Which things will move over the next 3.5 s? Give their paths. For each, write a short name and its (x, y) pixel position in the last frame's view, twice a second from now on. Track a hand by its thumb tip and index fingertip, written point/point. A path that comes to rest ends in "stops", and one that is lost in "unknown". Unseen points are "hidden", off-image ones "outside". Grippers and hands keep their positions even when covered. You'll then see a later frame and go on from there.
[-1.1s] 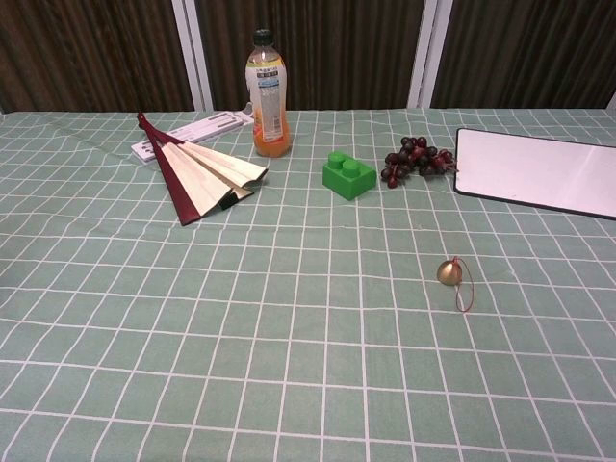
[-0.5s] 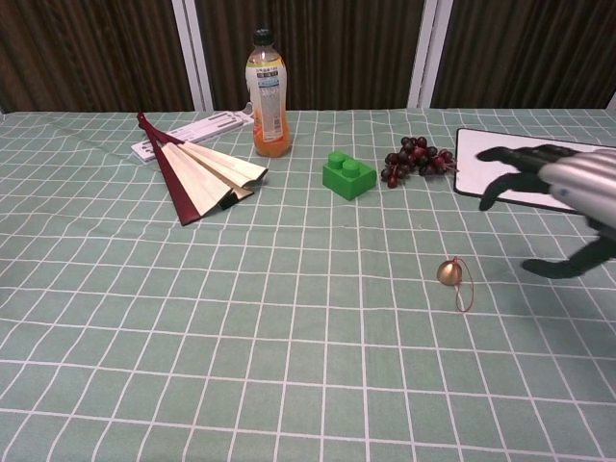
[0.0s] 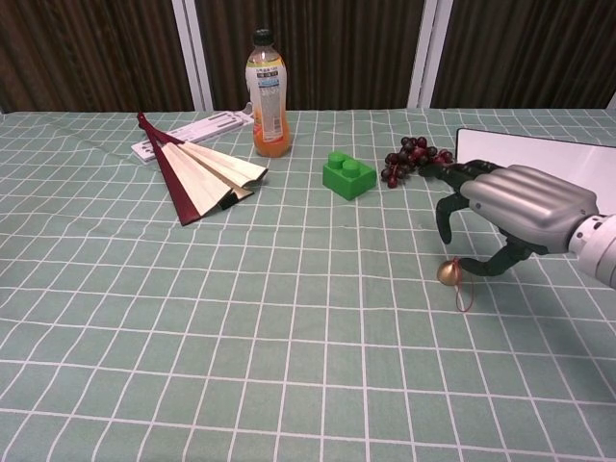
small brass bell with red cord: (449, 273) (449, 273) (446, 271) (456, 255) (474, 230) (465, 232) (456, 252) (451, 282)
five-fingered robot hand: (459, 262)/(448, 242) (455, 264)/(451, 254) (452, 264)/(449, 257) (462, 248)/(460, 241) (482, 221)/(479, 216) (474, 223)/(471, 218) (465, 244)/(462, 238) (457, 269)/(447, 259)

